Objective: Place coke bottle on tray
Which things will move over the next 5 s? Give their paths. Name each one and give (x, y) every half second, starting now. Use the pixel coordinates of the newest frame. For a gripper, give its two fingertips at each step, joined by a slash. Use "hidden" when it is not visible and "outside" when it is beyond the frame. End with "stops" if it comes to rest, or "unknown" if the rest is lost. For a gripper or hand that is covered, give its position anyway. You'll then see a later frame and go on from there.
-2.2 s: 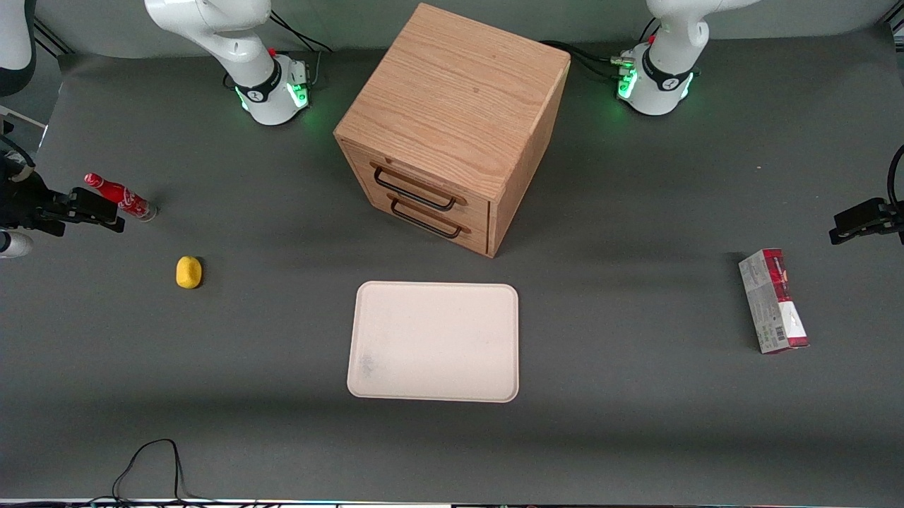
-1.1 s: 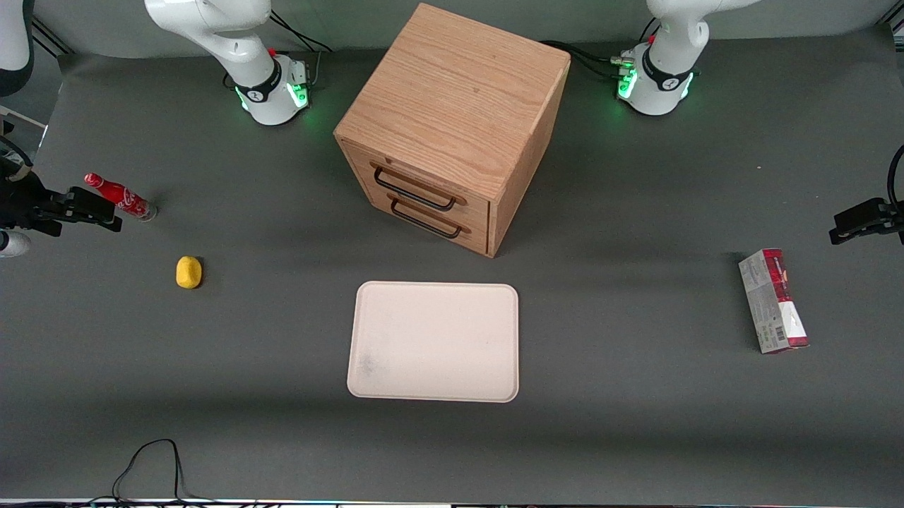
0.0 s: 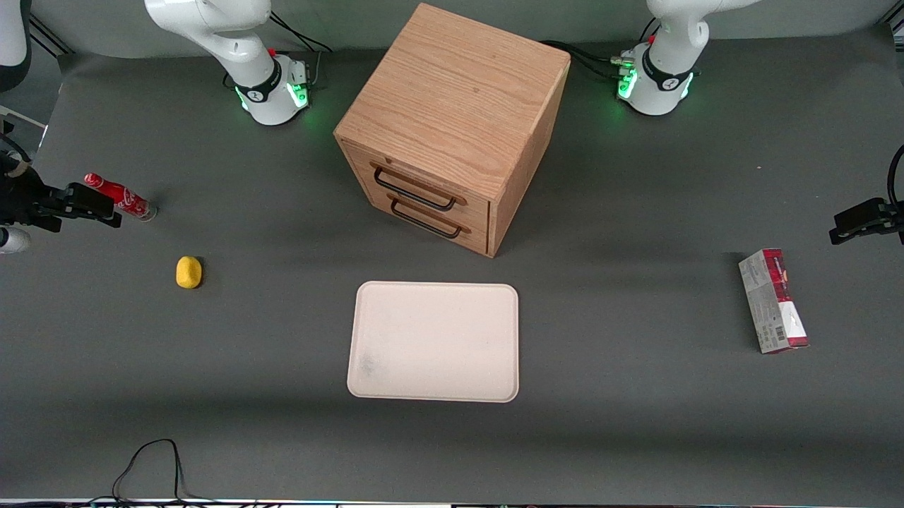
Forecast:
red coke bottle: (123, 199) (123, 199) (123, 199) (123, 199) (123, 199) (123, 199) (123, 199) (123, 199) (122, 201) (94, 196) (30, 172)
left gripper: (119, 222)/(113, 206) (85, 177)/(77, 160) (27, 125)/(16, 106) (27, 108)/(17, 90) (64, 134)/(56, 117) (102, 173)/(99, 158) (115, 179)/(111, 164) (118, 183)/(113, 169) (111, 187)/(106, 174) (78, 185)/(72, 170) outside

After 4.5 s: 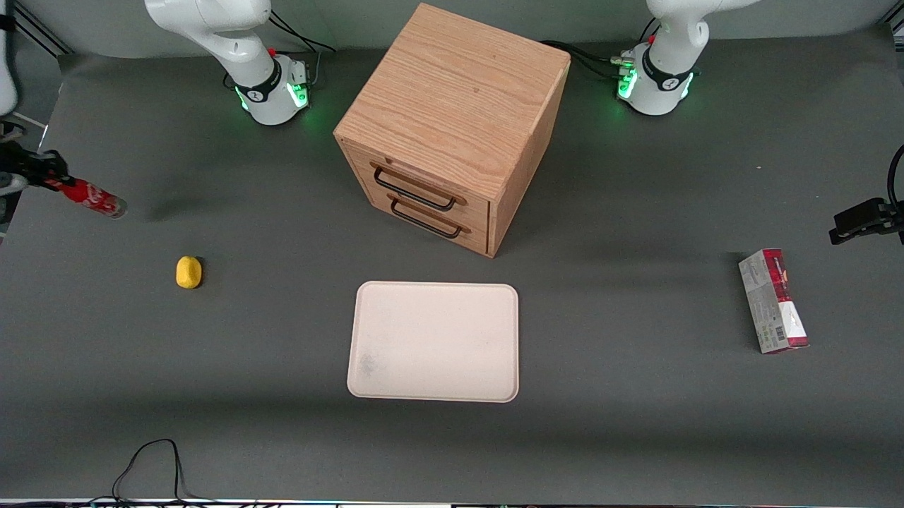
red coke bottle: (89, 195) (25, 169) (40, 199) (145, 257) (273, 296) (333, 320) (351, 338) (359, 343) (366, 349) stops
left gripper: (73, 185)/(66, 169) outside outside (116, 250)/(130, 234) (259, 290)/(268, 274) (327, 317)/(334, 303) (346, 339)/(353, 326) (353, 347)/(360, 333) (355, 349)/(363, 335) (316, 304)/(324, 289) (277, 260)/(284, 243)

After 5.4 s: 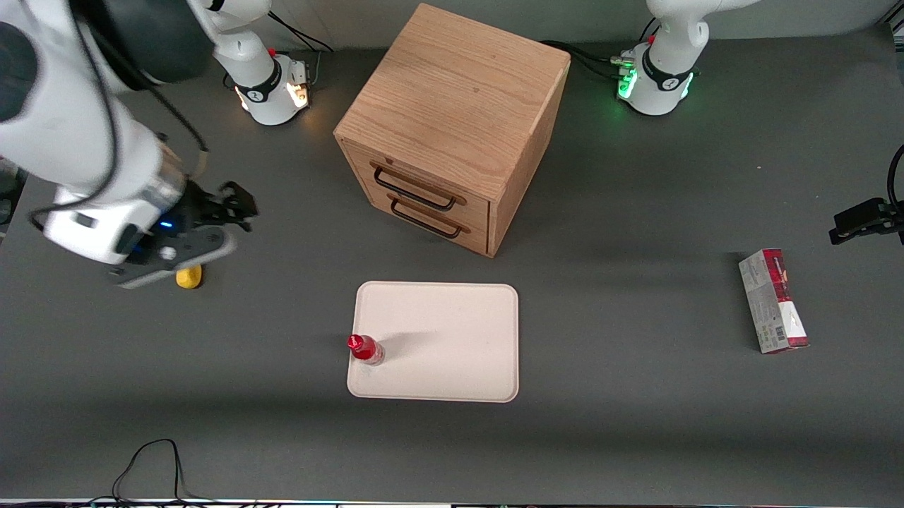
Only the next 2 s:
left gripper: (249, 227)/(256, 210) (145, 209)/(141, 189) (117, 195)/(112, 177) stops

